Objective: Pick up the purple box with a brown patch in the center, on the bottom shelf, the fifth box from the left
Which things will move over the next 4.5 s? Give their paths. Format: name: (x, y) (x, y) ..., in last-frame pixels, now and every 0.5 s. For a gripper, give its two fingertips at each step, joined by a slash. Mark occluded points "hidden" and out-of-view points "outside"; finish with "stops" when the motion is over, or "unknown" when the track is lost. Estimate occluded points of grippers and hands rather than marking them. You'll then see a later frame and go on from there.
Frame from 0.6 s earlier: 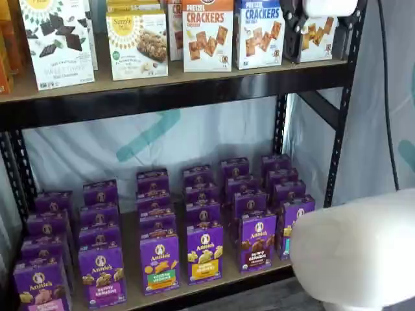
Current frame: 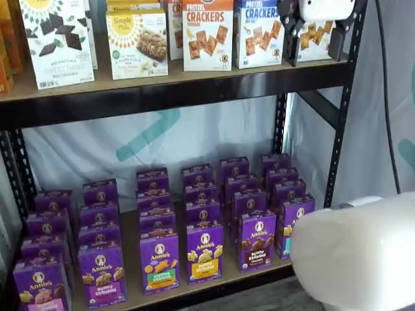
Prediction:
white gripper with black fingers: (293, 65)/(335, 60) (284, 97)/(326, 92) (276, 129)/(316, 125) (273, 165)/(311, 160) (270, 200)/(305, 194) (265, 224)/(299, 218) (261, 241)/(294, 235) (257, 249)/(288, 242) (250, 254)/(280, 248) (244, 253)/(275, 247)

